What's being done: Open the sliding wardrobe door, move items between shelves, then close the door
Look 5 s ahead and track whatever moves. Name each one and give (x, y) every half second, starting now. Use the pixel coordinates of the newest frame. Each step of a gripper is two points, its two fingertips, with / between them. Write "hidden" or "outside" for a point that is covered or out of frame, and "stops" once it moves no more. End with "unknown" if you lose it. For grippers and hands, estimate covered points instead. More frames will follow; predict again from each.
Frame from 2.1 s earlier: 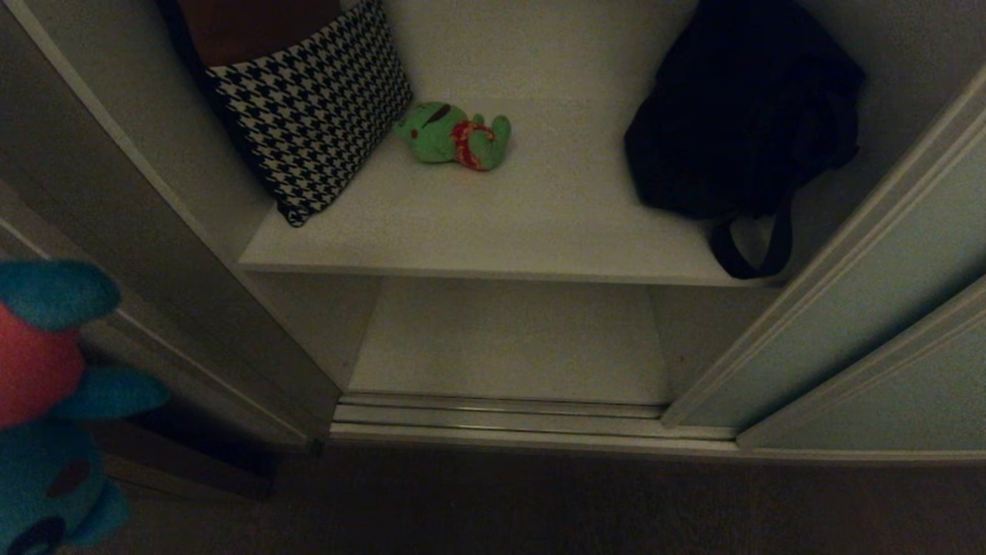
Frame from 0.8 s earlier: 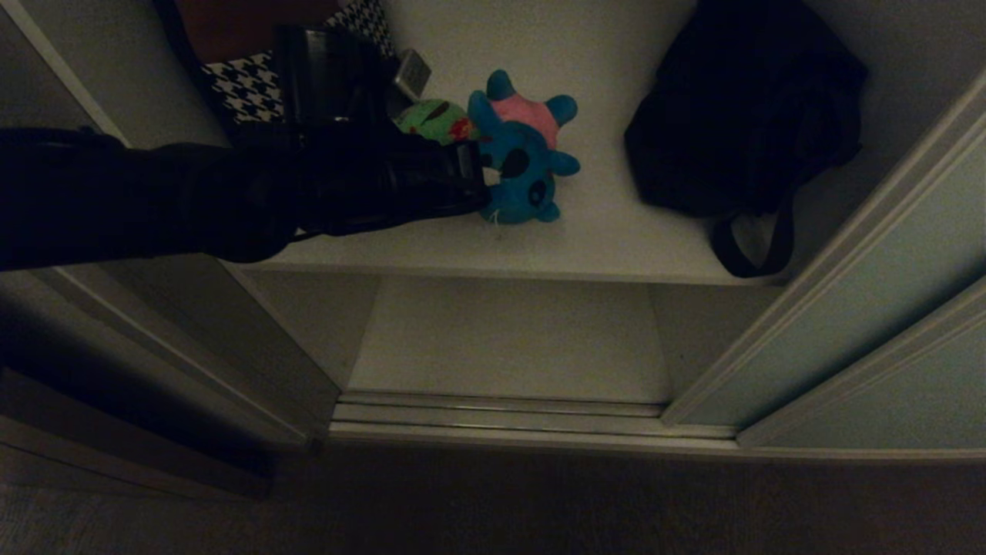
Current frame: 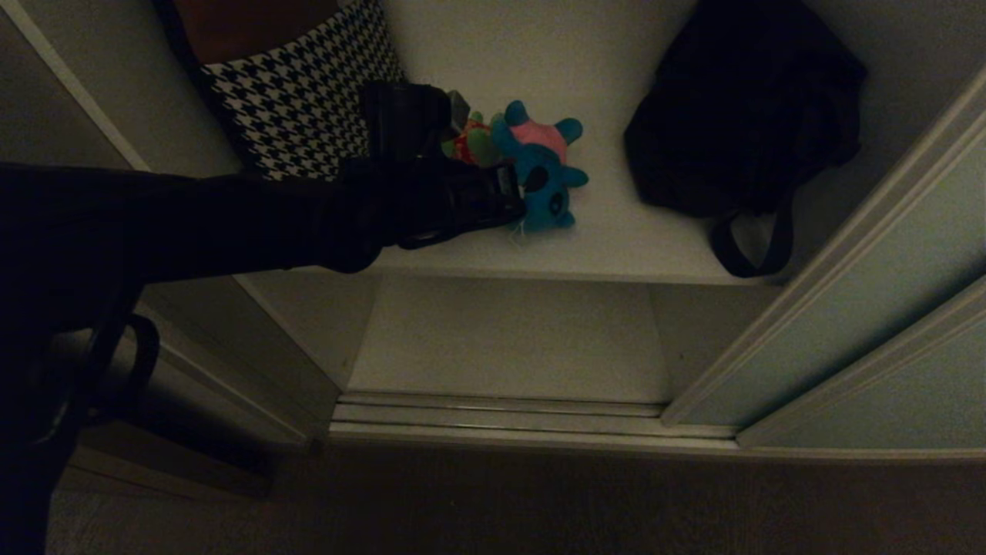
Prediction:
blue and pink plush toy: (536, 168) (551, 176) stops
robot's left gripper: (510, 194)/(513, 194) (530, 199)/(533, 199) (515, 205)/(546, 200) (476, 182)/(533, 183) (413, 123)/(423, 123) (102, 214)/(103, 214) outside outside outside stops

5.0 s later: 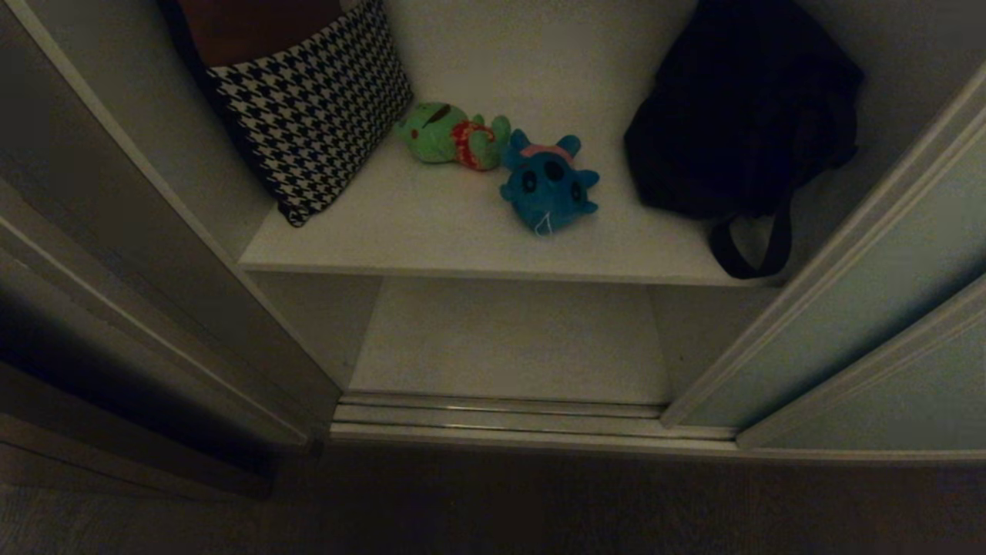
blue and pink plush toy: (549, 182) (547, 178) (545, 168) (543, 156) stops
pale green sliding wardrobe door: (904, 392) (903, 386) (901, 366) (899, 341) (898, 333) stops

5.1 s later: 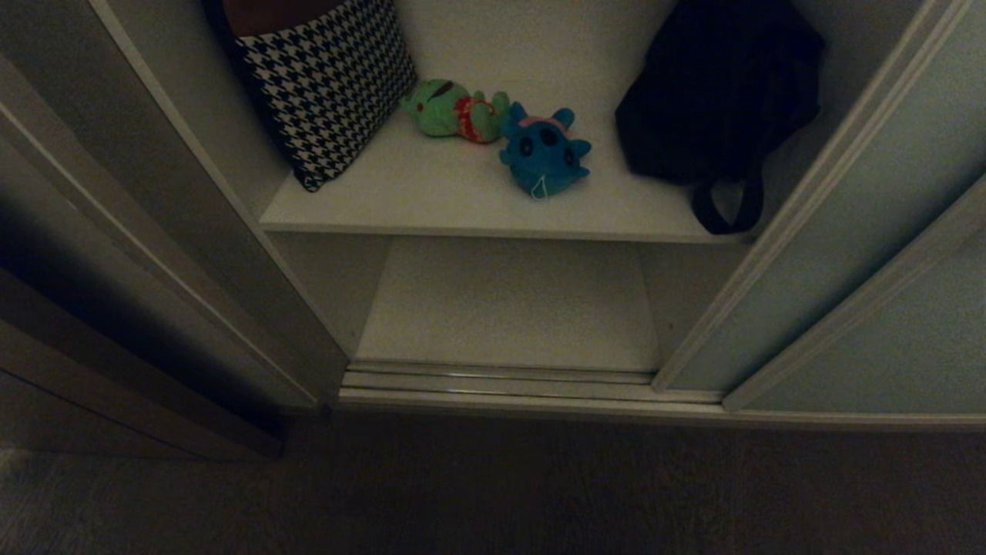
pale green sliding wardrobe door: (898, 333) (898, 333) (898, 333) (898, 333) (895, 325) (881, 296) (852, 245) (791, 212) (737, 202) (683, 193) (636, 185)
robot's right gripper: outside outside outside outside outside (949, 139)/(951, 140) (849, 149)/(850, 149) outside outside outside outside

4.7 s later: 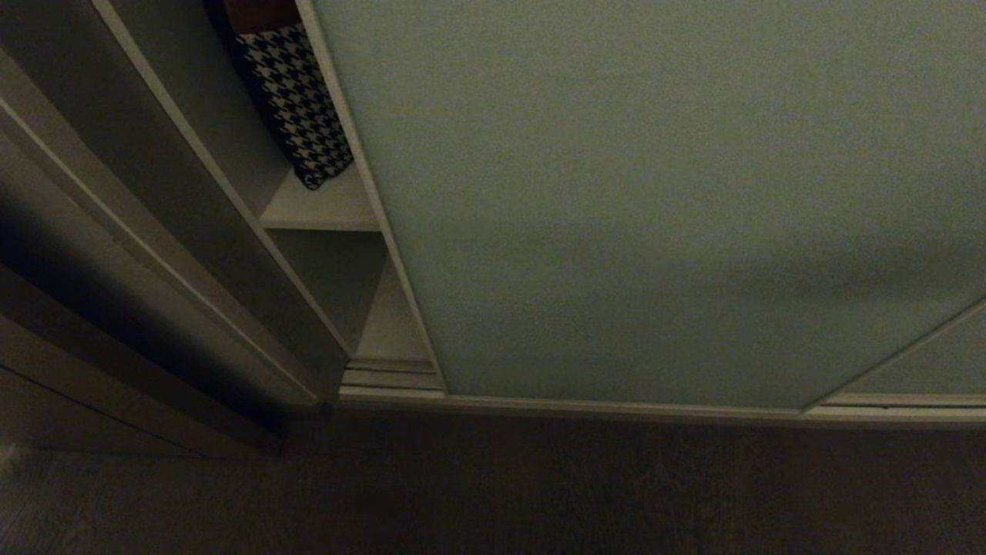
pale green sliding wardrobe door: (662, 190) (622, 182) (590, 177) (570, 174) (559, 173) (556, 172) (549, 170) (538, 169) (527, 167) (517, 166) (510, 165)
robot's right gripper: outside outside outside outside outside (984, 169)/(984, 170) (953, 166)/(954, 166) (944, 172)/(945, 173) (937, 174)/(938, 175) (937, 195)/(938, 195) (963, 294)/(965, 294)

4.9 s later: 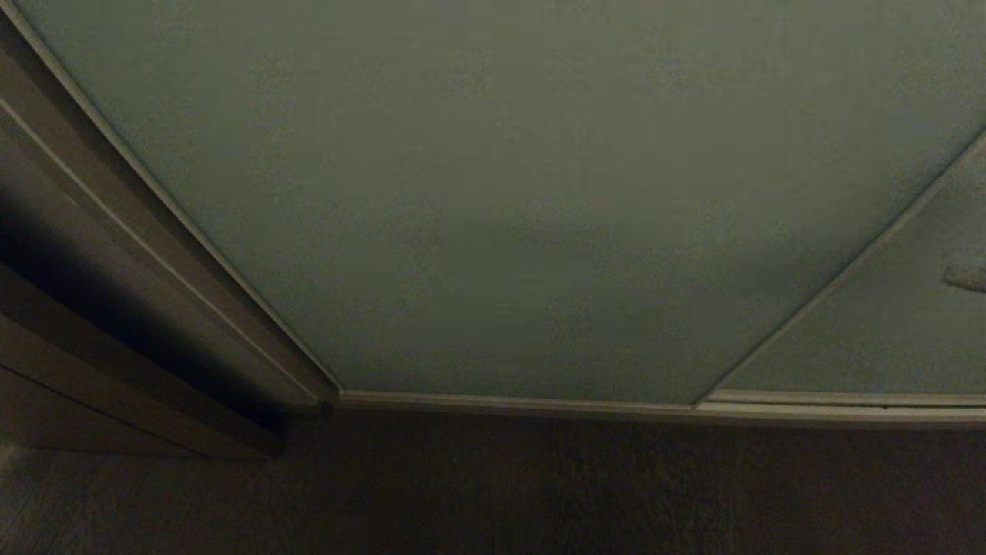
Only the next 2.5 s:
robot's right gripper: (952, 261)/(954, 261) outside outside outside stops

